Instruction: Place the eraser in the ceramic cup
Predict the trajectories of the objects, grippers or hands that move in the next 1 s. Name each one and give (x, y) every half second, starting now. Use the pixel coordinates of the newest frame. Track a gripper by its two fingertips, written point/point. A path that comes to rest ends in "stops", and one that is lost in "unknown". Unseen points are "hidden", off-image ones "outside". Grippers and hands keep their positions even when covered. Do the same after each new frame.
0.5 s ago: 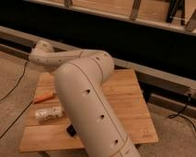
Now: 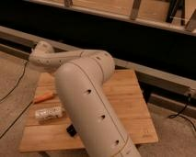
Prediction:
robot's right gripper: (49, 79)/(65, 69) (47, 79)/(62, 68) (45, 78)/(62, 67)

